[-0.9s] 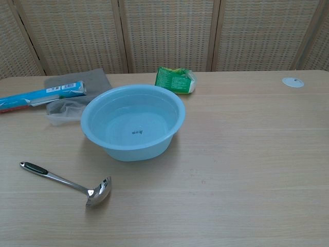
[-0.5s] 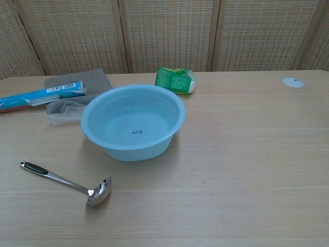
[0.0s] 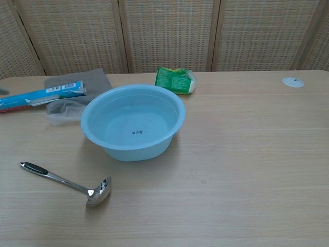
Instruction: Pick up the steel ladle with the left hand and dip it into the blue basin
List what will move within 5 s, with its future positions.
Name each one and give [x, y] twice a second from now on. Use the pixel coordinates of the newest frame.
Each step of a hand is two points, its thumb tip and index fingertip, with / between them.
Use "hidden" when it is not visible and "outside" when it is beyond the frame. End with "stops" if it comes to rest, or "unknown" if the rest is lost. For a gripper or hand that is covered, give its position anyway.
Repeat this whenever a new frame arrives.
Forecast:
steel ladle: [72, 185] [72, 185] [72, 185] [72, 185] [72, 185] [72, 185] [71, 186] [67, 180] [68, 160] [81, 115] [113, 101]
left robot hand: [0, 116]/[9, 93] [13, 153]/[27, 136] [23, 172]/[37, 159] [32, 175]/[42, 165] [36, 176]/[44, 167] [39, 177]/[47, 169] [39, 176]/[45, 170] [30, 163]/[36, 157] [28, 140]/[34, 135] [39, 96]/[46, 92] [74, 80]/[80, 77]

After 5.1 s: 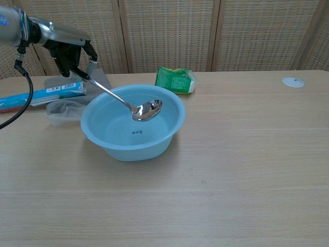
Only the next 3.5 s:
steel ladle: [120, 99] [131, 108] [134, 115] [132, 117] [129, 114] [125, 105] [118, 91] [111, 81]
left robot hand: [82, 79]/[88, 75] [100, 88]/[104, 83] [105, 93]/[110, 89] [106, 96]/[111, 91] [103, 92]/[108, 87] [95, 83]/[100, 78] [84, 68]/[90, 63] [76, 55]/[82, 51]

